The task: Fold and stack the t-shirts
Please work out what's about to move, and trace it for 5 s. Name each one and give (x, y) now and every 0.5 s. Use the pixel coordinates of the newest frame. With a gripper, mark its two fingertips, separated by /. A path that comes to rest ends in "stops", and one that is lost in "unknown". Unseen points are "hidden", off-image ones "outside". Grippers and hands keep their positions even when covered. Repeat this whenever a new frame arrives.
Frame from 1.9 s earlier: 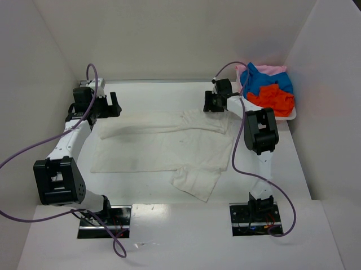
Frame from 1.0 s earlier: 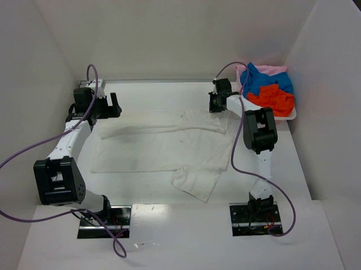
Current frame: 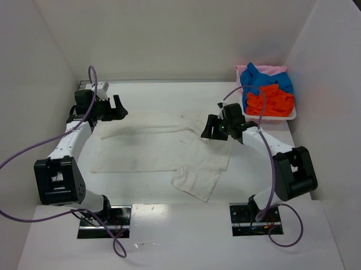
robot's left gripper: (112, 113)/(127, 112) (113, 114)/(128, 113) (113, 115)/(128, 114) (114, 116)/(129, 115) (115, 121)/(130, 120) (114, 122)/(129, 119) (103, 123)/(119, 118) (113, 122)/(114, 122) (114, 121)/(114, 121) (114, 120)/(114, 120) (115, 113)/(115, 113)
robot's right gripper: (202, 135)/(211, 137) (198, 118)/(212, 120) (195, 123)/(206, 124) (192, 126)/(192, 126) (177, 145)/(182, 145) (191, 124)/(204, 126) (213, 120)/(223, 124) (215, 121)/(216, 121) (214, 122)/(214, 122) (211, 115)/(211, 115) (210, 110)/(210, 110)

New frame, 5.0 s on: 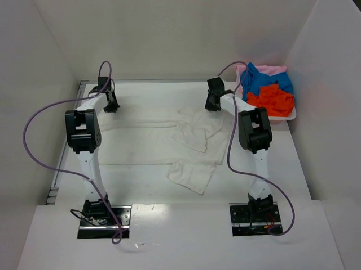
white t-shirt: (166, 141) (165, 137) (165, 137) (165, 137) (165, 137) (166, 133) (166, 130) stops
robot's left gripper: (115, 112)/(115, 112) (115, 106)/(115, 106) (116, 108)/(116, 108) (116, 108)/(116, 108) (116, 108)/(116, 108) (115, 106)/(115, 106) (114, 104)/(114, 104) (86, 85)/(105, 80) (94, 130)/(110, 121) (88, 132)/(103, 121) (89, 138)/(103, 125)
robot's right gripper: (210, 109)/(210, 109) (209, 103)/(209, 103) (211, 93)/(222, 96) (214, 115)/(221, 116) (217, 115)/(218, 116) (214, 107)/(215, 107) (213, 106)/(215, 106) (213, 86)/(230, 91) (203, 147)/(220, 152) (200, 164)/(217, 169) (205, 166)/(213, 169)

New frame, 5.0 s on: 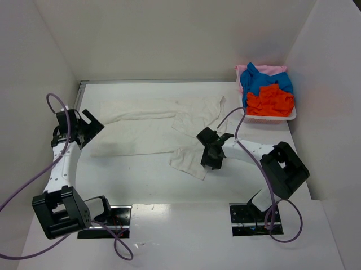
white t-shirt: (166, 130) (166, 130) (166, 129) (166, 129) (166, 129) (165, 128) (164, 124) (161, 118) (160, 116) stops
robot's left gripper: (89, 139)/(103, 126) (88, 151)/(98, 136) (89, 161)/(97, 147) (91, 161)/(96, 152) (90, 159)/(93, 154) (90, 154)/(90, 154) (84, 131)/(84, 131) (86, 120)/(86, 120) (90, 114)/(90, 114) (95, 108)/(95, 108) (91, 113)/(100, 105)
robot's right gripper: (205, 166)/(212, 168) (205, 164)/(206, 164) (204, 160)/(204, 160) (205, 159)/(205, 159) (205, 158)/(205, 158) (205, 157)/(205, 157) (211, 142)/(211, 142) (210, 116)/(210, 116) (212, 106)/(212, 106) (210, 104)/(210, 104) (205, 101)/(217, 106)

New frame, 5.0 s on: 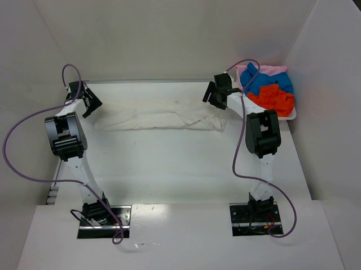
white t-shirt: (160, 114) (160, 114) (160, 114) (160, 114) (160, 114) (160, 114) (160, 114) (160, 114) (161, 116) (164, 127) (168, 148)
robot's left gripper: (91, 113)/(100, 105) (108, 89)/(124, 85) (117, 116)/(132, 112) (119, 121)/(134, 117) (119, 122)/(134, 118) (120, 122)/(134, 118) (116, 102)/(131, 99) (119, 106)/(134, 108) (128, 108)/(140, 117) (137, 119)/(147, 131) (159, 152)/(170, 164)
robot's right gripper: (205, 101)/(217, 106) (198, 100)/(212, 105) (184, 120)/(198, 123) (189, 120)/(194, 121) (187, 107)/(188, 108) (183, 93)/(194, 97) (189, 99)/(201, 102) (201, 101)/(213, 104) (202, 104)/(214, 107) (204, 101)/(216, 105) (203, 112)/(215, 115)

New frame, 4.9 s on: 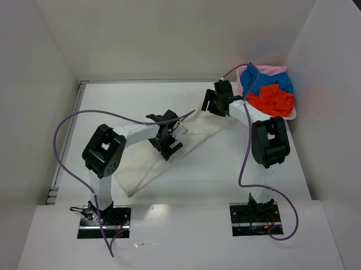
white t-shirt: (167, 147) (171, 154) (173, 153) (170, 144) (166, 142) (166, 142) (179, 140) (183, 140) stops
robot's left gripper: (157, 148)/(167, 160) (170, 161)/(183, 170) (167, 154)/(182, 159) (157, 127)/(174, 132) (154, 147)/(170, 151) (156, 156)/(171, 161) (176, 160)/(191, 164) (173, 148)/(187, 150) (158, 104)/(171, 102) (159, 103)/(170, 99) (158, 98)/(168, 93)
robot's right gripper: (203, 109)/(215, 113) (201, 116)/(214, 120) (197, 114)/(209, 117) (182, 101)/(194, 103) (167, 96)/(180, 98) (180, 83)/(197, 85) (195, 102)/(211, 105) (196, 108)/(212, 111) (199, 113)/(215, 117) (194, 104)/(210, 107) (195, 110)/(211, 113)

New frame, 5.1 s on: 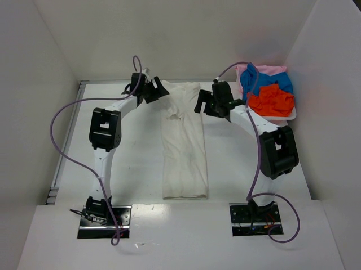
robot's left gripper: (158, 99)/(168, 94) (168, 113)/(176, 107) (169, 120)/(175, 110) (175, 120)/(179, 109) (168, 119)/(171, 109) (169, 117)/(171, 110) (170, 113)/(170, 113) (159, 114)/(160, 112) (147, 115)/(152, 103) (138, 94)/(151, 87) (158, 134)/(172, 135)
robot's right gripper: (195, 110)/(211, 113) (185, 107)/(194, 108) (189, 113)/(191, 113) (190, 114)/(192, 114) (190, 114)/(192, 114) (191, 114)/(192, 114) (191, 115)/(192, 115) (191, 117)/(191, 117) (191, 116)/(191, 116) (189, 106)/(205, 109) (202, 132)/(219, 137)

